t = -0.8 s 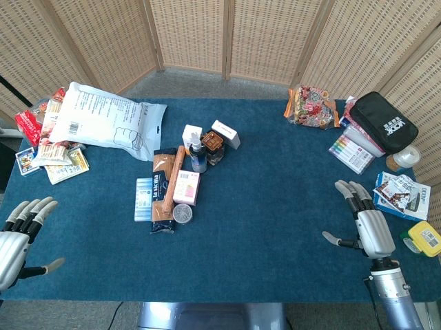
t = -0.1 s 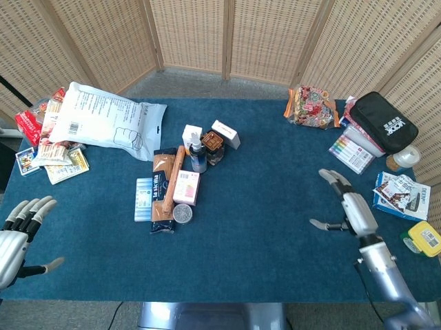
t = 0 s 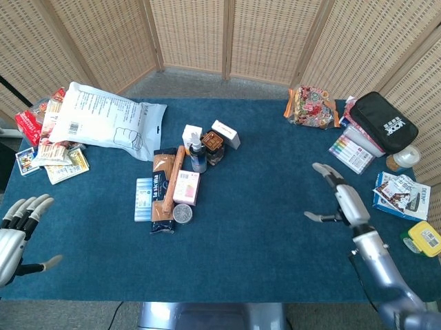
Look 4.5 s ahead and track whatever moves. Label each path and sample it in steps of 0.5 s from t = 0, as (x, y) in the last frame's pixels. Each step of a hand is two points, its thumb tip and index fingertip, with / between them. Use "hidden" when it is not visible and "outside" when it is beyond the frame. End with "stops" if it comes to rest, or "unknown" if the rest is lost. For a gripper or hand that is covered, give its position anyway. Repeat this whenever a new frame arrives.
white cardboard box: (226, 135) (226, 135) (226, 135) (226, 135) (226, 135) (226, 135) (224, 140) (224, 145) (230, 143) (235, 140)
dark blue spray bottle: (198, 155) (198, 155) (198, 155) (198, 155) (198, 155) (198, 155) (195, 158) (188, 161) (179, 157) (174, 153)
left robot hand: (62, 256)/(54, 199) (59, 253)/(49, 196) (57, 250)/(46, 193) (56, 248)/(45, 192) (54, 245)/(42, 189) (52, 242)/(40, 188) (52, 242)/(40, 188) (53, 243)/(41, 188) (55, 244)/(43, 189) (56, 245)/(45, 190)
right robot hand: (304, 213)/(312, 164) (281, 188)/(288, 143) (258, 169)/(266, 126) (240, 159)/(249, 117) (229, 154)/(238, 114) (222, 155)/(231, 116) (215, 153)/(223, 121) (216, 149)/(221, 127) (225, 139)/(229, 121) (229, 133)/(234, 113)

